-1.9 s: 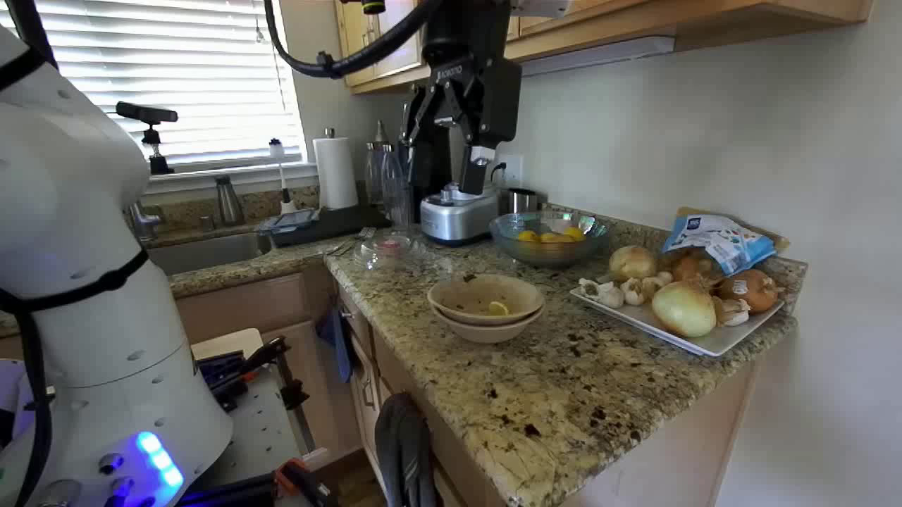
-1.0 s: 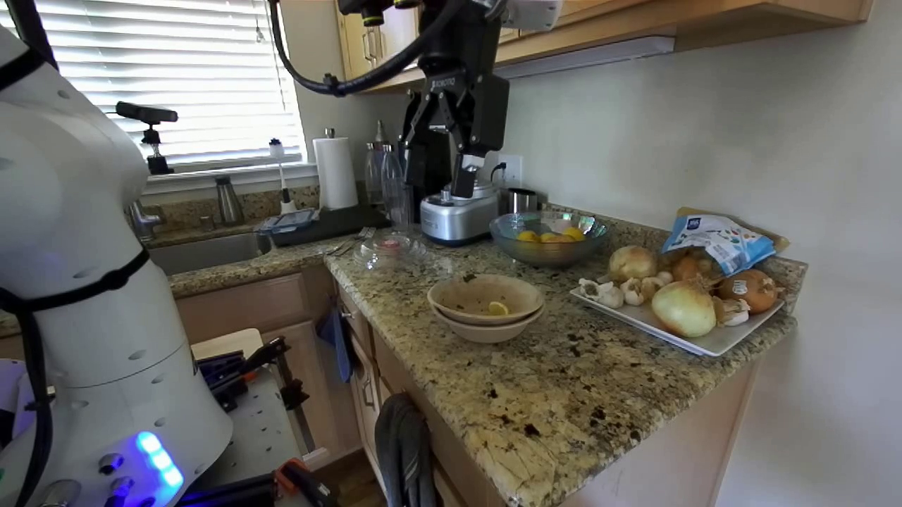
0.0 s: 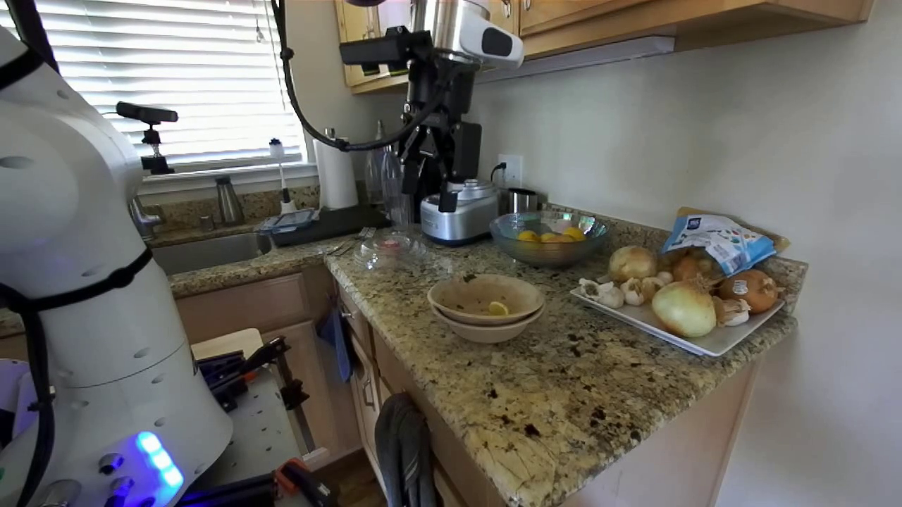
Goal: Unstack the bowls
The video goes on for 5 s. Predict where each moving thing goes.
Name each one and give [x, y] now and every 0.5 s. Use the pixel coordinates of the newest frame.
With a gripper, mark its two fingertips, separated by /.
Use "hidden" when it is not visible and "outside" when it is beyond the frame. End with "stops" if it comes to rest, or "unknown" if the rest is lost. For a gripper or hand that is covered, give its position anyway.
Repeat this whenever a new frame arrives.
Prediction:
gripper: [448, 211]/[412, 195] [455, 237]/[434, 214] [450, 256]/[434, 231] [458, 262]/[452, 237] [448, 293]/[456, 267] [437, 313]/[453, 287] [444, 315]/[459, 296] [449, 310]/[454, 305] [451, 300]/[463, 285] [437, 286]/[461, 259] [437, 292]/[465, 263]

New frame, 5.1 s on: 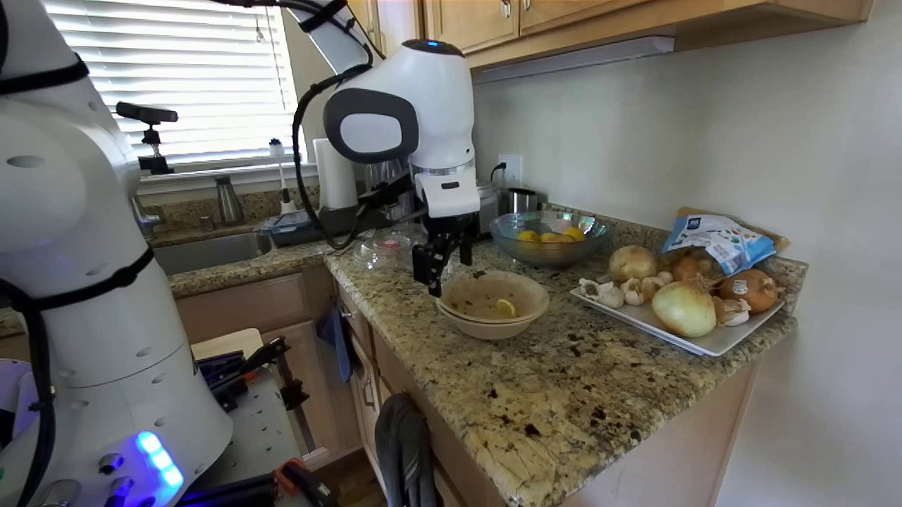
beige bowl with lemon slice: [492, 299] [492, 299] [492, 299] [492, 299] [493, 294] [493, 289] [491, 286] [487, 279] [487, 283] [484, 290] [481, 297]
gripper: [438, 294]/[466, 265] [437, 309]/[466, 281] [441, 317]/[469, 290] [445, 318]/[469, 294] [453, 313]/[462, 303] [457, 309]/[460, 307] [458, 299]/[460, 297] [453, 284]/[455, 282] [456, 285]/[458, 283] [452, 294]/[454, 292] [445, 309]/[452, 298]

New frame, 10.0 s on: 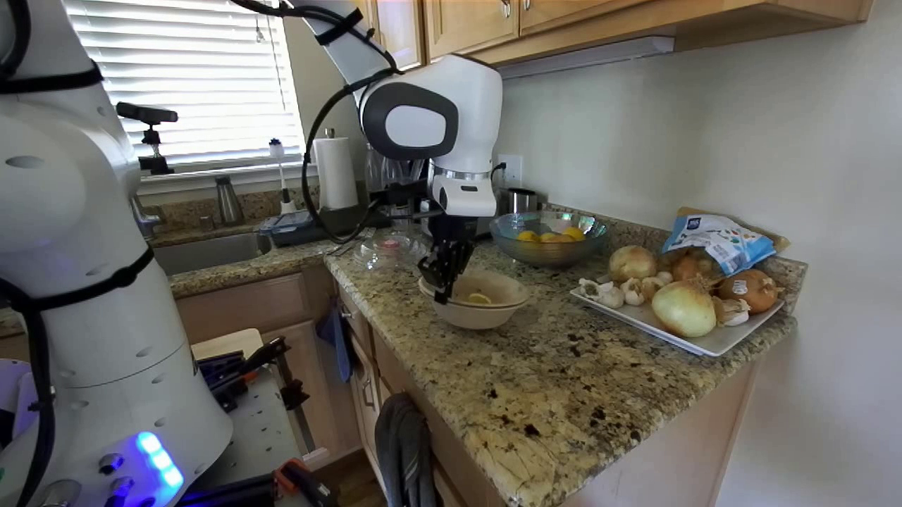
gripper: [443, 301]/[445, 299] [437, 306]/[451, 292] [429, 301]/[456, 280] [425, 304]/[454, 285] [428, 308]/[448, 295] [426, 312]/[445, 299] [431, 313]/[437, 310] [433, 312]/[435, 310] [436, 307]/[438, 306] [442, 294]/[444, 292] [449, 287]/[451, 286]

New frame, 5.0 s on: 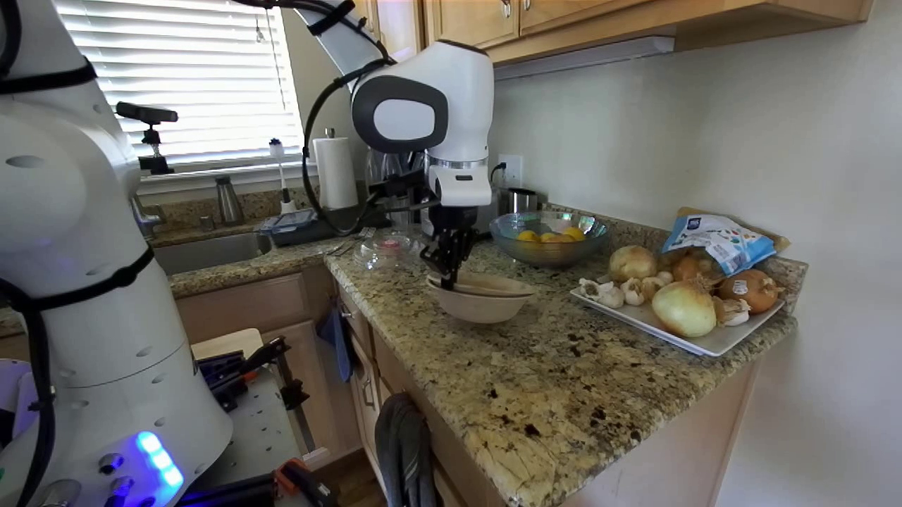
beige bowl with lemon slice: [481, 290] [478, 284] [489, 263] [498, 251] [509, 243] [536, 257] [562, 271] [584, 292] [585, 346] [578, 346] [558, 339]
gripper: [449, 287]/[451, 286] [455, 270]/[456, 269] [463, 249]/[464, 247] [474, 230]/[475, 229] [478, 229]/[479, 227] [479, 229]/[479, 228] [511, 237]/[512, 235] [543, 277]/[544, 276] [533, 328]/[534, 326] [521, 339]/[523, 337] [503, 347]/[504, 346]

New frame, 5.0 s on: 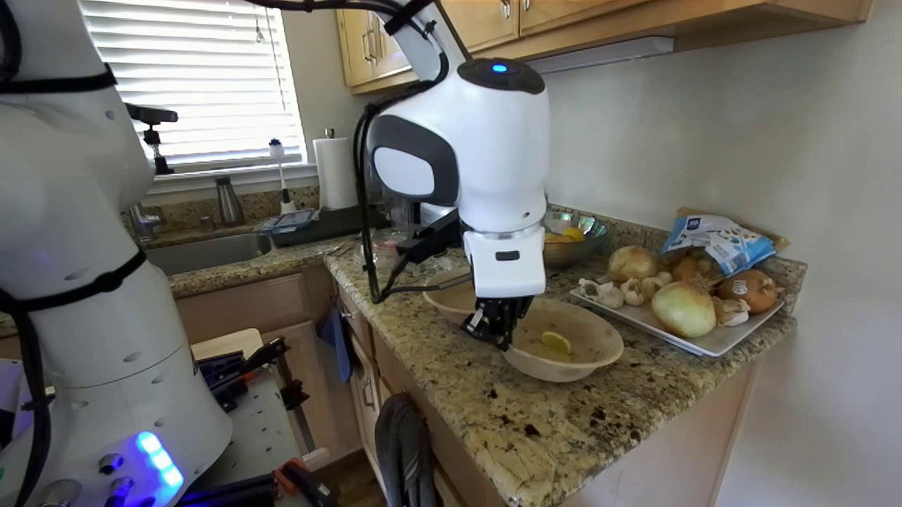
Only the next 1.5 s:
gripper: [503, 347]/[504, 346] [507, 353]/[515, 344] [521, 351]/[542, 321] [498, 338]/[527, 301]

